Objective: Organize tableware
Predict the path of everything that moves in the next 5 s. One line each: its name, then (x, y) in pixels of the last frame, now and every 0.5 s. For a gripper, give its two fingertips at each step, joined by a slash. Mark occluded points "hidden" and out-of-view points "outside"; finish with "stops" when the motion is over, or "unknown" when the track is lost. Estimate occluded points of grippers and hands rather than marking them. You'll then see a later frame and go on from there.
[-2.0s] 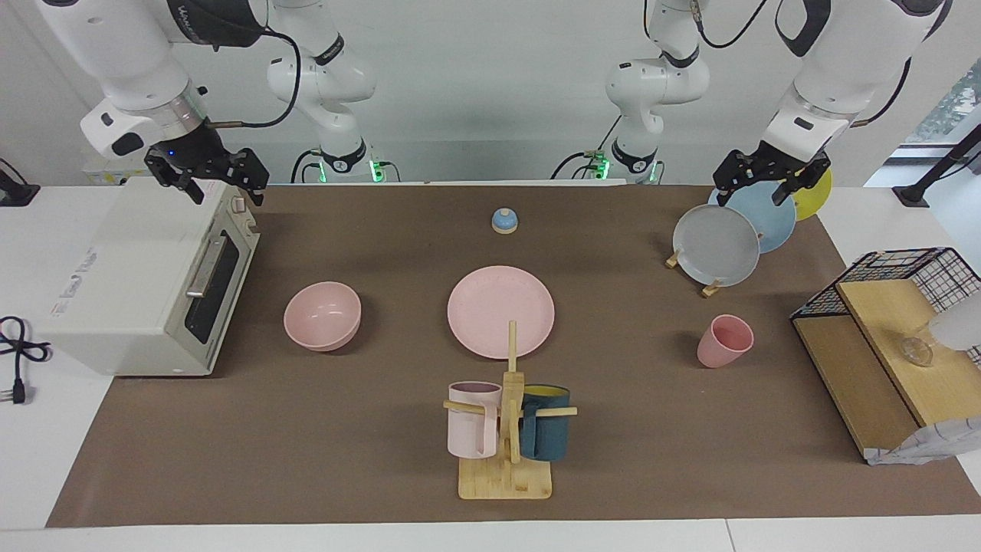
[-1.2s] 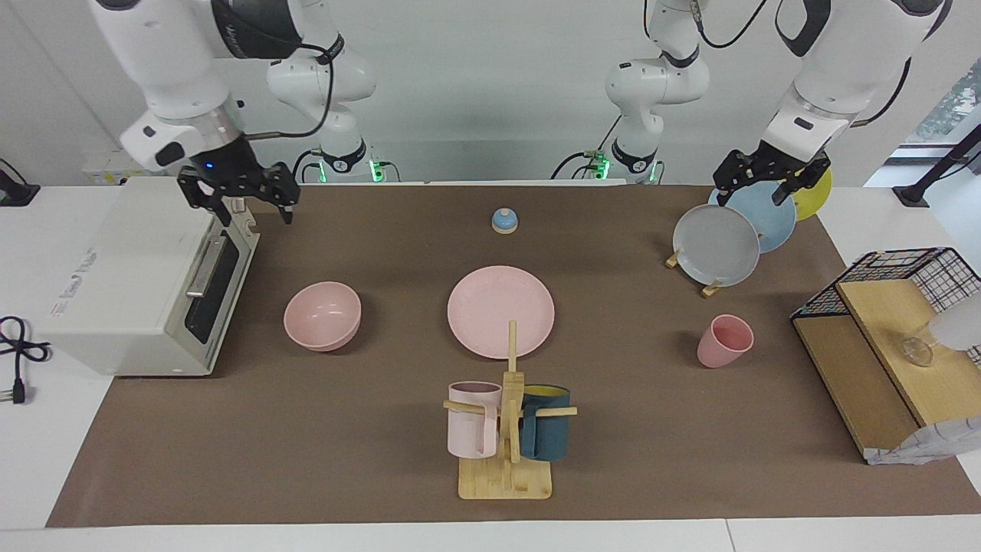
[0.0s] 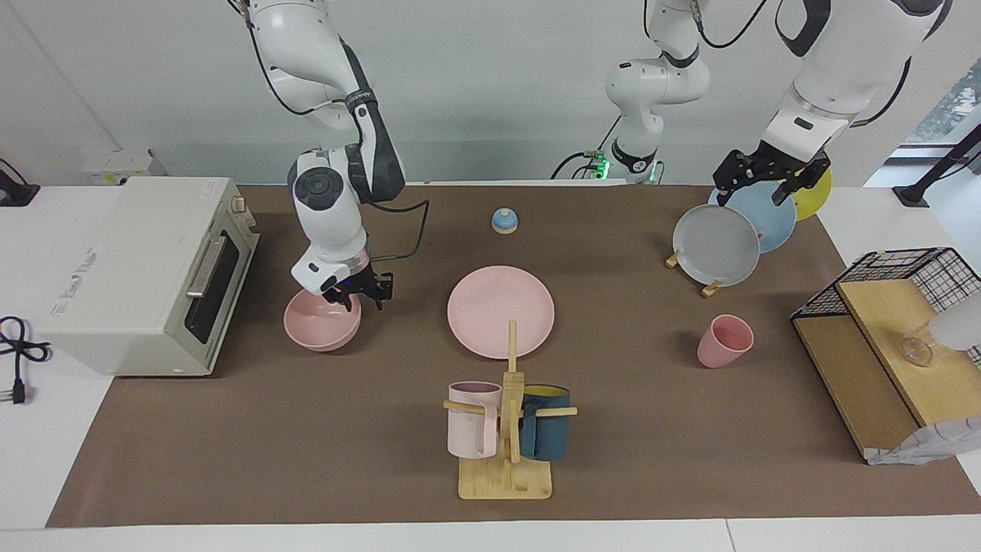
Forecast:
pink bowl: (322, 316) (328, 312) (405, 302) (482, 291) (500, 294) stops
pink handleless cup: (725, 340) (725, 340) (725, 340) (725, 340) (725, 340) (725, 340) (725, 340) (718, 333) (696, 300) (559, 267) (517, 285)
robot's left gripper: (724, 203)/(775, 202) (724, 203)/(775, 202) (725, 203)/(776, 201) (713, 250)/(760, 247) (687, 315)/(731, 313) (683, 330)/(726, 327) (685, 337)/(717, 335) (706, 338)/(708, 338) (681, 296)/(684, 296) (533, 267)/(535, 266) (498, 291)/(501, 290)
robot's right gripper: (349, 309)/(379, 307) (360, 308)/(363, 308) (446, 280)/(449, 280) (535, 288)/(537, 288) (533, 299)/(535, 300) (529, 295)/(536, 296) (517, 282)/(536, 284) (348, 255)/(401, 256) (213, 218)/(269, 216) (192, 218)/(249, 216) (197, 216)/(253, 211)

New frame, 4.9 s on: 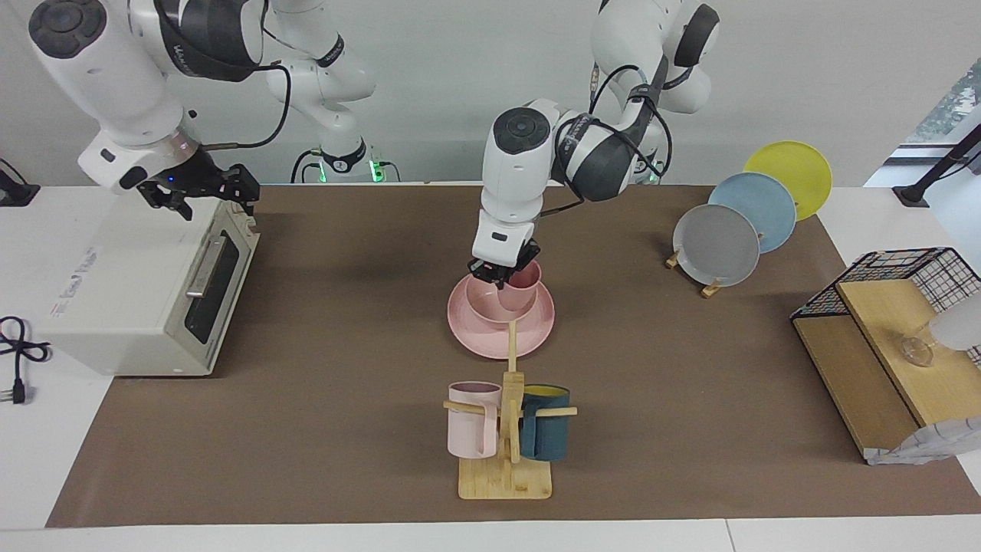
robot's left gripper: (499, 288)/(501, 287) (490, 301)/(492, 300) (486, 304)/(488, 303) (482, 307)/(506, 296) (579, 261)/(624, 244) (722, 218)/(771, 208) (717, 199)/(767, 192) (699, 202)/(747, 195) (699, 212)/(746, 205) (696, 208)/(744, 203) (704, 207)/(753, 205)
robot's right gripper: (191, 216)/(247, 212) (224, 207)/(280, 200) (218, 202)/(275, 196) (208, 201)/(265, 197) (201, 201)/(258, 197) stops

